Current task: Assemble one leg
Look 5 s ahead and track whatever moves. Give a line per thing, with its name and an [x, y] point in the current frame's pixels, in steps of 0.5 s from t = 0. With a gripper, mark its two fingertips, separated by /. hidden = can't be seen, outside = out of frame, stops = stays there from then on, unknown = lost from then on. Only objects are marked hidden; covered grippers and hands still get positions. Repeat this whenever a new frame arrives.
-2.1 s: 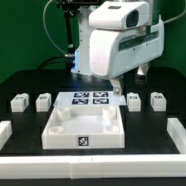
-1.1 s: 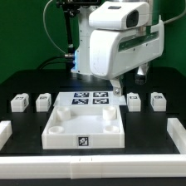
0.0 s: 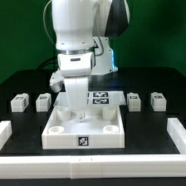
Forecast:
white square tabletop: [84, 126] [84, 126] [86, 127] [87, 128] [115, 134] [138, 139] stops
gripper: [82, 116]/[82, 105] [80, 118]/[80, 110] [79, 115]/[79, 114] [80, 115]/[80, 114] [107, 123]/[107, 122] [123, 126]/[123, 125] [123, 129]/[122, 123] [124, 132]/[121, 120] [124, 124]/[123, 113] [146, 94]/[161, 87] [147, 95]/[172, 90]

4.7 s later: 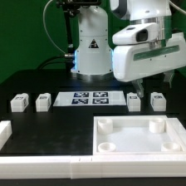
white table leg with tags: [158, 102] [158, 102] [158, 102] [158, 102] [158, 102] [159, 102] [159, 102] [155, 80] [159, 76] [169, 68] [176, 67]
gripper: [146, 96]/[165, 90] [152, 95]/[179, 92] [150, 97]/[176, 95] [148, 97]/[173, 96] [152, 101]/[177, 100] [158, 101]/[171, 100] [159, 101]/[170, 100] [157, 86]/[169, 85] [156, 66]/[169, 65] [163, 48]/[179, 45] [169, 44]/[184, 41]

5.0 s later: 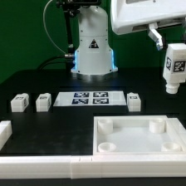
white table leg with tags: [176, 67] [178, 97] [174, 116] [173, 120] [173, 125] [172, 129] stops
gripper: [169, 44]/[184, 41] [169, 69]/outside [166, 94]/[182, 91] [165, 102]/[181, 99] [164, 108]/[180, 105] [160, 110]/[183, 106] [153, 111]/outside [155, 108]/outside [154, 119]/outside [156, 124]/outside [163, 121]/[180, 123]

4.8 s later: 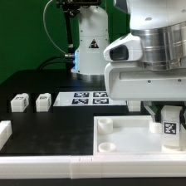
gripper: [162, 122]/[181, 122] [167, 120]/[177, 125] [165, 120]/[181, 128] [161, 122]/outside [150, 127]/outside [162, 125]/[180, 124] [167, 123]/[178, 128] [173, 121]/[179, 129] [162, 120]/outside [157, 123]/outside [167, 124]/[184, 127]

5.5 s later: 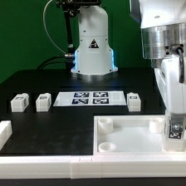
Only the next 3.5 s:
gripper: [173, 124]/[177, 129] [173, 124]/[178, 130] [159, 124]/outside [154, 125]/outside [166, 125]/[181, 128] [174, 123]/[176, 130] [174, 121]/[174, 131] [176, 111]/[179, 124]

